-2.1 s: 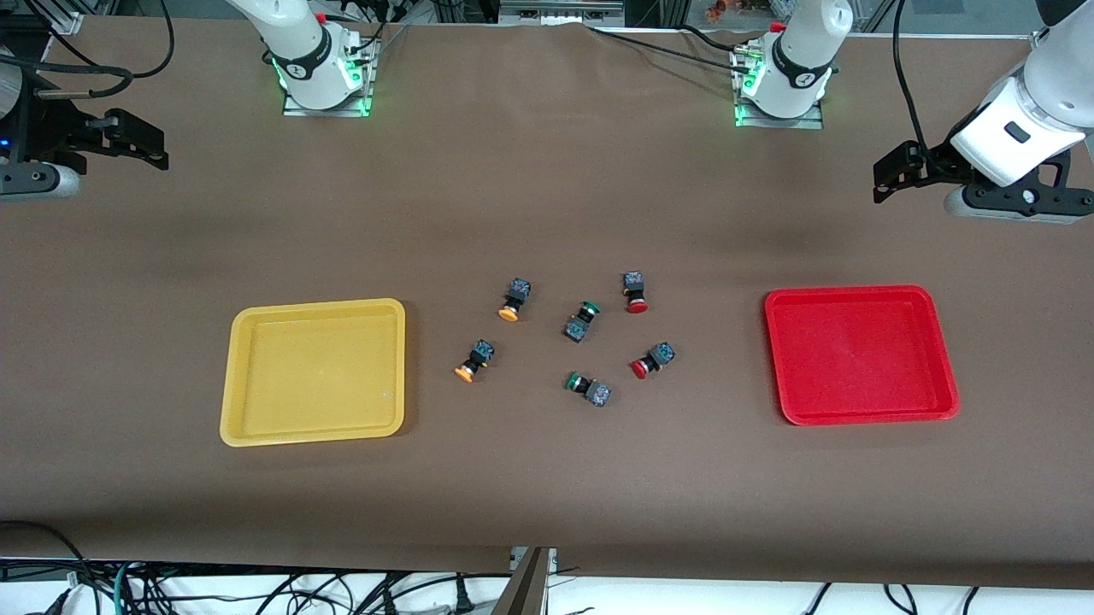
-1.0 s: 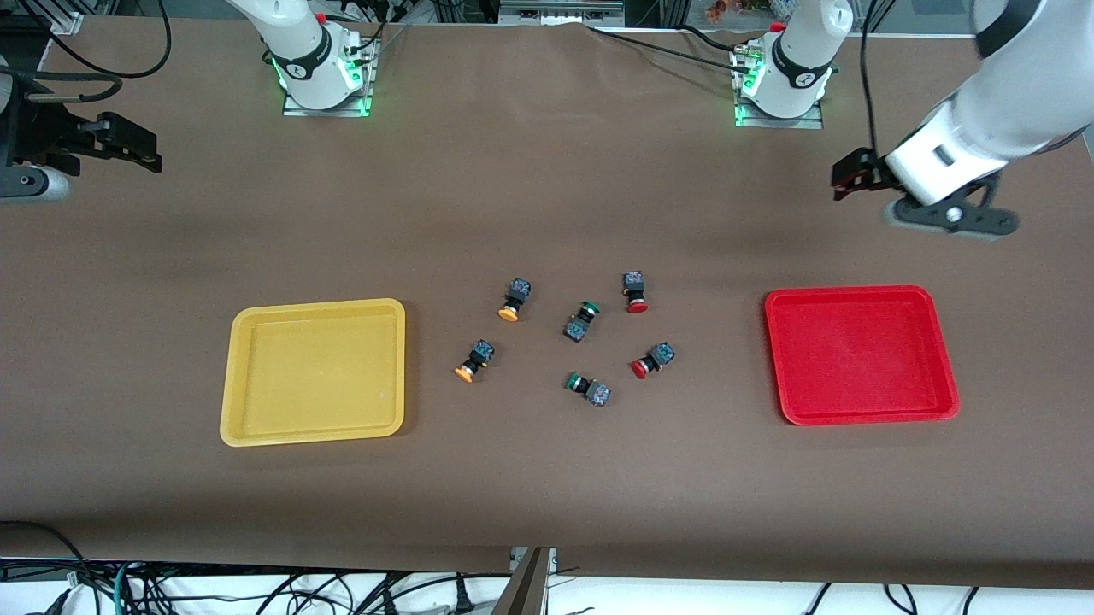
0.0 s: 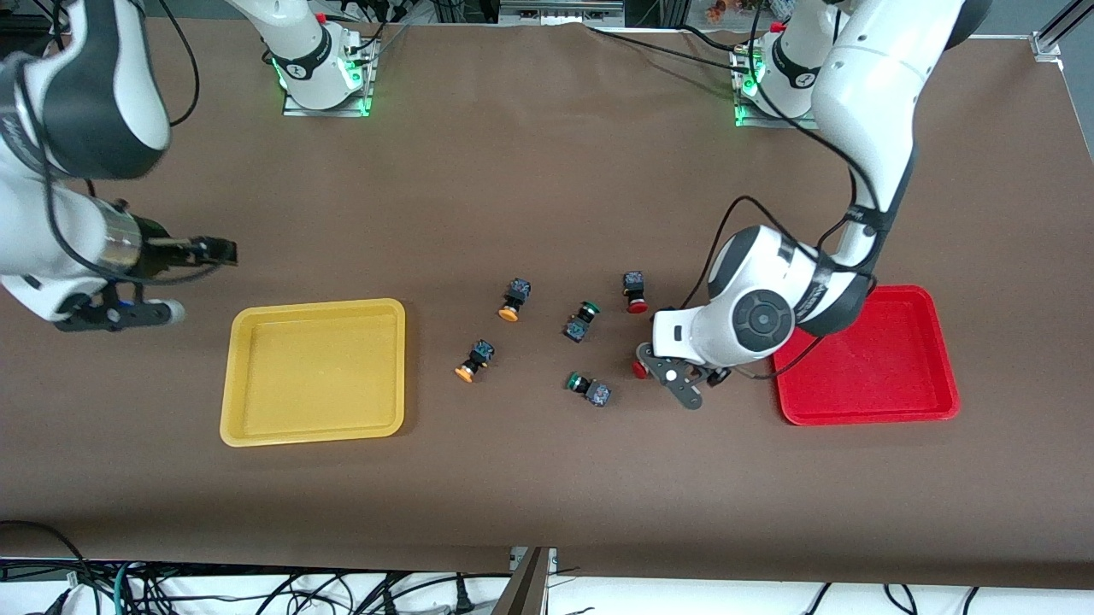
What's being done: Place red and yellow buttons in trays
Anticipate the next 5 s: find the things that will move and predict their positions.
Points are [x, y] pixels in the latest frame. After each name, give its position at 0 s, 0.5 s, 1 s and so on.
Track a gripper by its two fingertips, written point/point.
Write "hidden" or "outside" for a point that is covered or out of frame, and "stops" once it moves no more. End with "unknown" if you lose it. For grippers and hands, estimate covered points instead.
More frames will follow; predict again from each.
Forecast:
red push button: [653, 359] hidden hidden hidden hidden hidden hidden [831, 352] stops
yellow push button: [515, 299] [515, 299] [515, 299] [515, 299] [503, 306] [463, 329] [387, 344] [275, 353] [270, 361] stops
robot's left gripper: [661, 332]/[694, 367] [644, 338]/[670, 376] [646, 338]/[669, 373] [665, 353]/[676, 369] [784, 323]/[800, 337] [831, 336]/[851, 349] [785, 314]/[826, 339] [663, 290]/[708, 304] [624, 287]/[667, 293] [615, 282]/[649, 285] [647, 278]/[666, 278]
robot's right gripper: [169, 263]/[231, 259] [292, 301]/[347, 308] [406, 292]/[453, 311] [479, 291]/[520, 310] [508, 286]/[544, 304] [505, 302]/[523, 309] [333, 343]/[354, 345] [257, 347]/[277, 348] [255, 358]/[292, 359] [339, 352]/[386, 365] [440, 348]/[479, 372]

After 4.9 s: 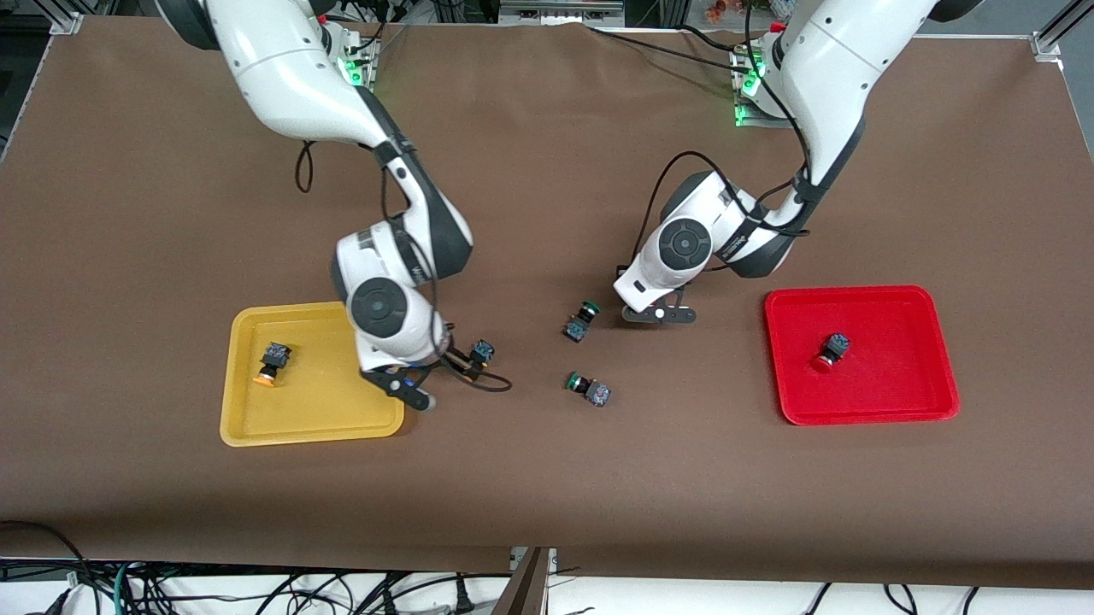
yellow push button: [475, 360] [475, 360] [440, 362] [378, 361] [332, 360] stops
robot's left gripper: [636, 281]/[654, 282] [747, 292]/[768, 297] [875, 339]/[895, 352] [884, 364]/[905, 383] [860, 330]/[901, 366] [820, 302]/[876, 324] [869, 279]/[936, 291] [882, 234]/[950, 242] stops
robot's right gripper: [426, 348]/[466, 371] [463, 350]/[493, 369] [438, 359]/[457, 367] [333, 360]/[355, 363] [311, 359]/[345, 362] [263, 351]/[315, 351] [240, 336]/[296, 335] [232, 339]/[289, 335] [214, 342]/[272, 337] stops

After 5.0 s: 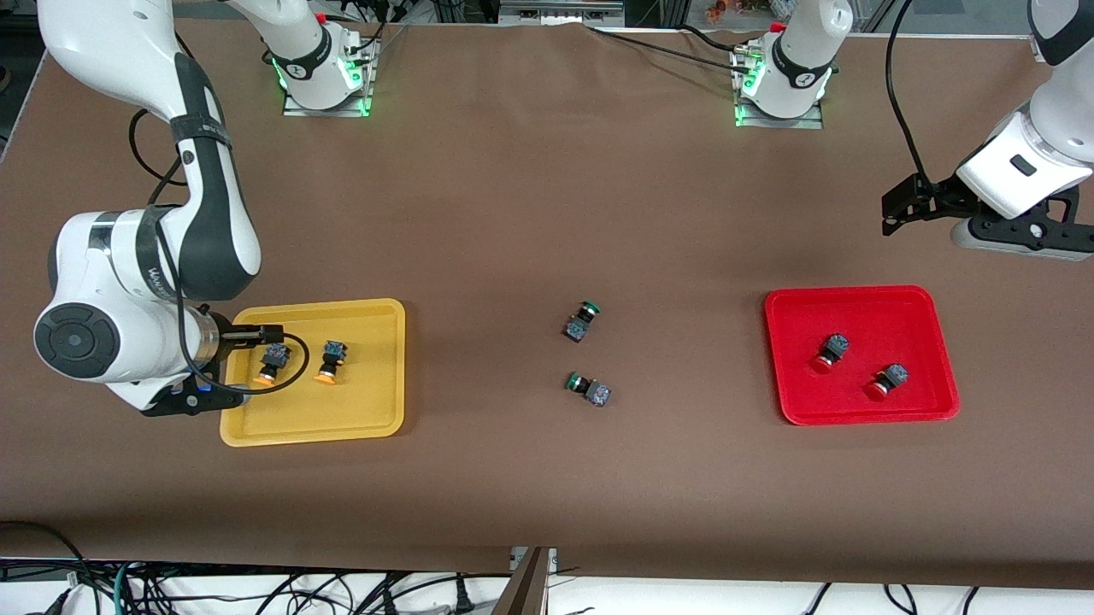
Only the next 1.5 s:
robot's right gripper: [214, 341]/[272, 336] [176, 326]/[239, 322] [122, 228]/[193, 224] [63, 144]/[139, 142]

